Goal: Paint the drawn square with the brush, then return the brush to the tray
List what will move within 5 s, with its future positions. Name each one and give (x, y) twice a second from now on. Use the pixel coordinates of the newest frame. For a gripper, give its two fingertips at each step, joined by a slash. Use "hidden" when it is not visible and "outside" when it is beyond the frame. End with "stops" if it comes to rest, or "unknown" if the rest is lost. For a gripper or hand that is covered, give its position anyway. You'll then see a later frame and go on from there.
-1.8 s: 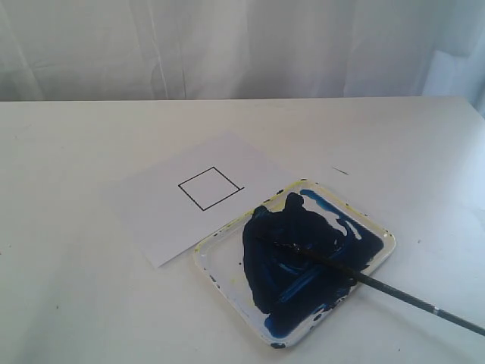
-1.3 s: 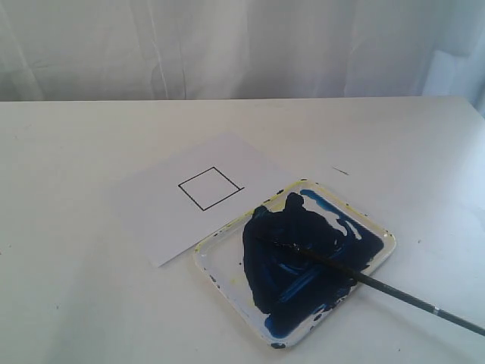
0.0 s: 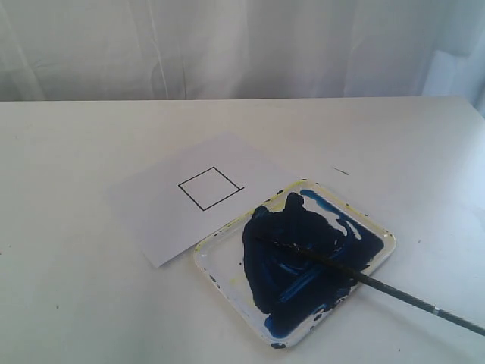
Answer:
robot's left gripper: outside outside (54, 140)/(57, 140) (99, 177)/(101, 177) (115, 186)/(117, 186) (128, 191)/(130, 191) (112, 191)/(140, 201) (113, 174)/(137, 190) (115, 191)/(138, 207) stops
robot's right gripper: outside outside outside (478, 156)/outside (466, 162)/outside (461, 163)/outside (461, 163)/outside (461, 163)/outside (461, 164)/outside (465, 204)/outside (413, 252)/(431, 234)

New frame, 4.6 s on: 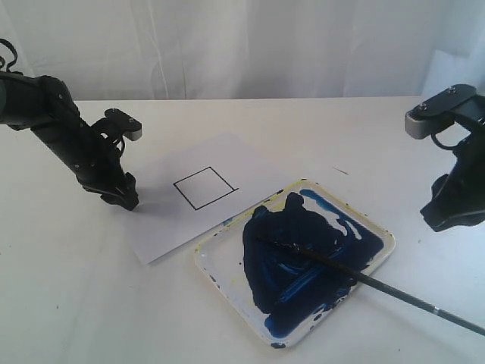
long black paintbrush: (370, 282) (370, 282) (370, 282) (370, 282) (370, 282) (371, 283) (375, 273) (383, 247) (365, 204) (317, 183) (283, 177)
robot's right gripper: (461, 211)/outside (409, 261)/(427, 243) (387, 283)/(404, 265) (396, 264)/(415, 246) (393, 271)/(412, 254) (391, 290)/(408, 274) (400, 278)/(405, 272) (419, 252)/(424, 246) (404, 191)/(409, 186) (347, 170)/(352, 165) (314, 163)/(319, 159)

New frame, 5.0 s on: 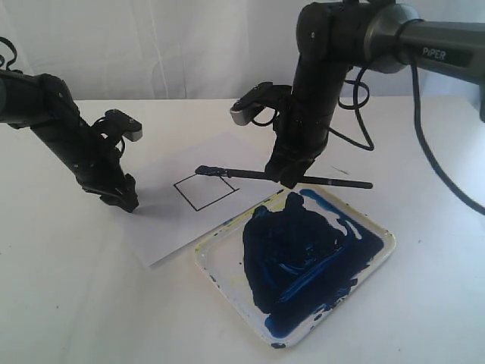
long black paintbrush: (283, 177) (266, 185) (259, 189) (259, 192) (260, 198) (261, 203) (268, 206) (272, 203) (273, 202) (267, 207) (268, 206)
robot's right gripper: (314, 163)/(319, 159) (296, 170)/(301, 166) (289, 170)/(295, 167) (287, 178)/(292, 175) (291, 180)/(296, 176) (294, 189)/(299, 184) (304, 194)/(309, 189) (311, 192)/(316, 188) (299, 183)/(305, 179) (294, 192)/(299, 188) (300, 191)/(306, 188)

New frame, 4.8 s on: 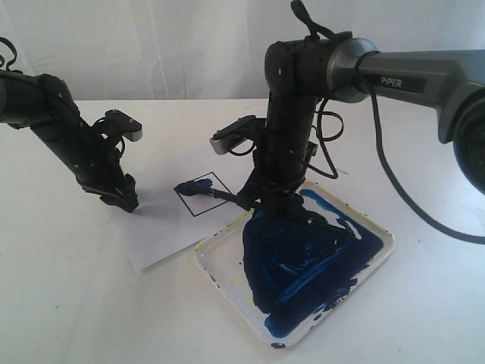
long black paintbrush: (265, 208) (273, 204) (281, 202) (272, 201) (263, 201) (256, 202) (261, 211) (265, 220) (271, 218) (264, 230) (261, 233)
robot's right gripper: (294, 192)/(300, 189) (303, 191)/(309, 187) (312, 188)/(318, 184) (313, 171)/(319, 167) (304, 174)/(310, 170) (286, 187)/(291, 183) (291, 202)/(297, 198) (294, 206)/(300, 202) (298, 200)/(304, 195) (284, 208)/(291, 204) (284, 214)/(290, 210)

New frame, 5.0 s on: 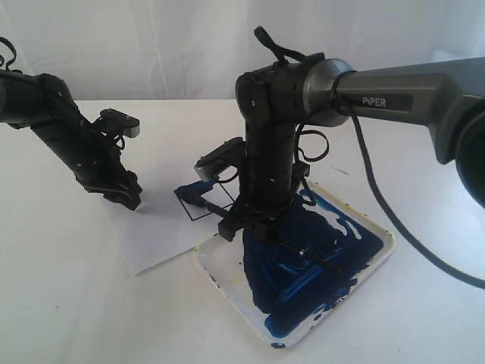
long black paintbrush: (261, 233) (263, 231) (265, 230) (267, 228) (272, 221) (283, 215) (282, 180) (281, 183) (276, 186) (271, 191) (273, 193)
robot's left gripper: (114, 195)/(140, 207) (113, 196)/(140, 207) (112, 195)/(143, 201) (112, 195)/(144, 197) (112, 191)/(145, 188) (113, 186)/(146, 182) stops
robot's right gripper: (284, 214)/(290, 210) (287, 219)/(293, 215) (289, 211)/(295, 207) (291, 211)/(297, 206) (302, 207)/(308, 202) (312, 199)/(318, 194) (319, 164)/(323, 158) (333, 173)/(334, 166) (318, 171)/(319, 164) (312, 177)/(313, 170) (324, 178)/(324, 171)

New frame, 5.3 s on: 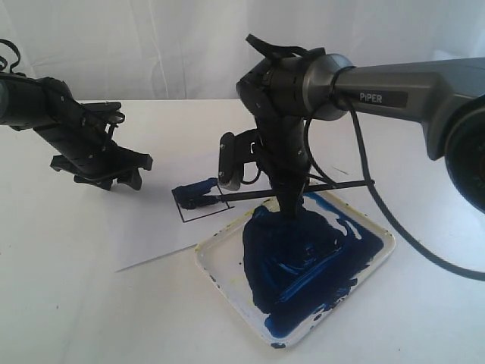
long black paintbrush: (276, 193) (274, 191) (275, 192) (276, 192) (276, 194) (278, 194) (285, 190) (299, 181) (313, 172) (318, 168) (305, 163)
robot's right gripper: (321, 175)/(321, 168) (318, 174)/(319, 167) (315, 177)/(316, 170) (318, 174)/(319, 167) (323, 177)/(323, 170) (324, 177)/(323, 170) (331, 173)/(330, 165) (348, 165)/(347, 158) (362, 159)/(361, 152) (365, 155)/(365, 148) (347, 145)/(348, 138)

